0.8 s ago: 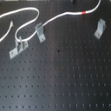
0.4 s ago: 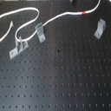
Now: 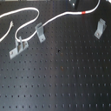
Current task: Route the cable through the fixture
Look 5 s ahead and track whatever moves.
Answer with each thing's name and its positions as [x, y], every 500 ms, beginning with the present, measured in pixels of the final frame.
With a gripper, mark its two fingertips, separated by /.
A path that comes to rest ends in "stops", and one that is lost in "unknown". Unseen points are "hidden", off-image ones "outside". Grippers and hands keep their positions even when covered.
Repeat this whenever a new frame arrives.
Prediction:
white cable with red tape: [43, 25] [44, 25] [44, 25] [44, 25] [44, 25] [44, 24] [44, 23] [45, 21] [45, 20] stops
robot gripper: outside outside outside outside [104, 1]/[105, 0] [101, 3]/[103, 2] [97, 6]/[99, 4] [93, 8]/[95, 7] [91, 11]/[92, 9] [90, 13]/[92, 11] [92, 14]/[94, 12]

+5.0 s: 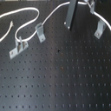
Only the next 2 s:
robot gripper: [92, 14]/[94, 12] [93, 14]/[94, 12] [92, 16]/[93, 14] [90, 17]/[91, 16] [87, 17]/[89, 15]

